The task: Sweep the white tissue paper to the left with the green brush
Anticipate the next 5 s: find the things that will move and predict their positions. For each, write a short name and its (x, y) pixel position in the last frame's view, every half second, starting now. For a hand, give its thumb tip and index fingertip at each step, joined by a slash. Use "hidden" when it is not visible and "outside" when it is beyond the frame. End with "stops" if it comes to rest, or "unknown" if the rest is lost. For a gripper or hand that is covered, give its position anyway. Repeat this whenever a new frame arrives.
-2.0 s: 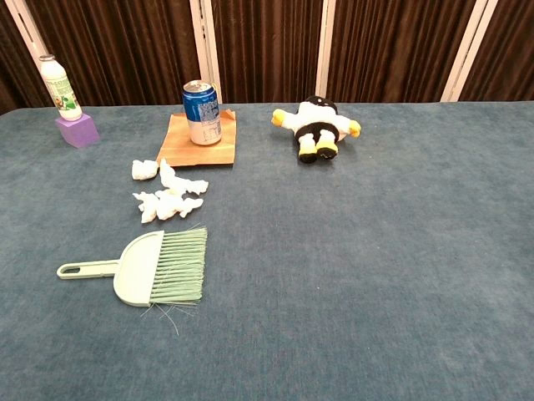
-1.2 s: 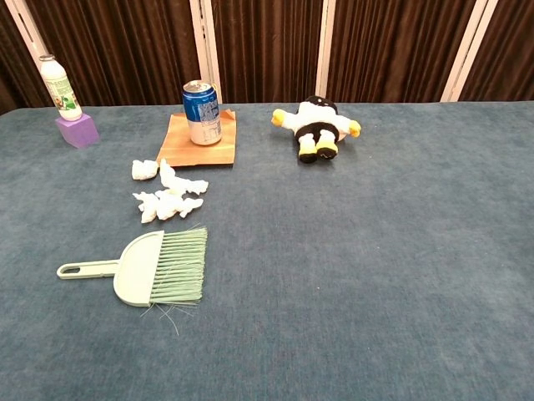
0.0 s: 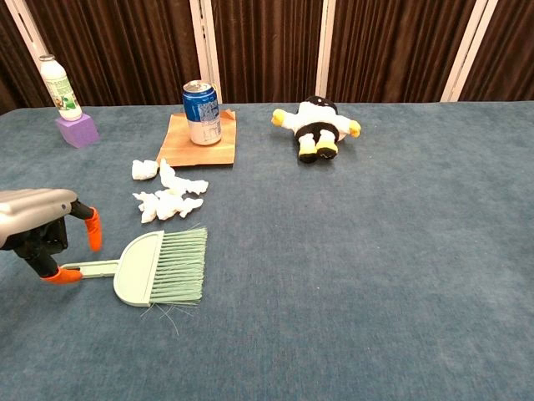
green hand brush: (145, 268) (145, 268) (142, 271) (140, 200) (138, 149) (161, 154) (159, 186) (90, 168) (134, 158) (140, 177) (45, 161)
long crumpled white tissue: (180, 180) (180, 180) (180, 180) (180, 180) (180, 180) (180, 180) hidden (150, 182) (153, 191) hidden (128, 187)
crumpled white tissue: (148, 206) (148, 206) (148, 206) hidden (148, 206) (148, 206) (140, 209) (111, 221) (113, 220) (114, 220) (104, 218)
crumpled white tissue: (176, 205) (176, 205) (176, 205) (176, 205) (176, 205) (176, 205) (169, 204) (141, 203) (145, 213) (147, 217) (118, 203)
left robot hand: (80, 276)/(96, 248) (103, 283)/(116, 256) (105, 279)/(113, 258) (98, 196)/(109, 177) (99, 140)/(108, 124) (128, 148)/(132, 134) (127, 180)/(131, 167) (53, 161)/(58, 147) (98, 153)/(102, 137) (106, 169)/(111, 154) outside

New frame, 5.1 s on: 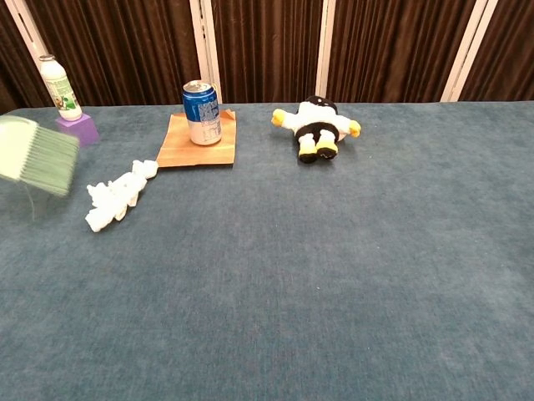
green hand brush: (17, 151) (62, 114) (143, 187) (27, 181) (3, 122) (99, 143) (139, 156) (75, 164) (13, 125) (64, 142) (58, 168)
small white tissue wad: (144, 170) (144, 170) hidden (144, 170) (144, 170) (144, 170) (144, 169) (136, 168) (110, 167) (110, 167) hidden
long crumpled white tissue: (128, 187) (128, 187) hidden (69, 178) (56, 179) stops
crumpled white tissue: (100, 217) (100, 217) (100, 217) (51, 218) (23, 212) stops
crumpled white tissue: (108, 199) (108, 199) (108, 199) (64, 197) (38, 196) stops
left robot hand: outside (19, 108)/(28, 91) (108, 178)/(114, 163) outside outside (79, 146)/(81, 131) (107, 156)/(108, 142) (59, 178)/(62, 165) outside (27, 141)/(31, 126) (61, 165)/(63, 151)

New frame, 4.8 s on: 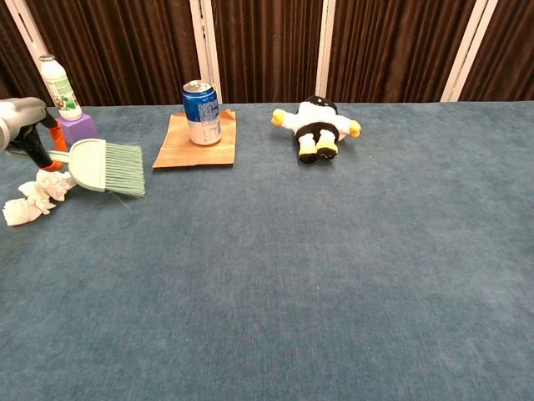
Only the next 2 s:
green hand brush: (94, 165) (3, 173) (12, 111) (107, 221) (133, 283)
small white tissue wad: hidden (82, 173) (81, 184) (92, 182) (93, 182)
left robot hand: (61, 165)/(63, 151) outside outside (58, 215)/(71, 193) (45, 296)/(95, 204)

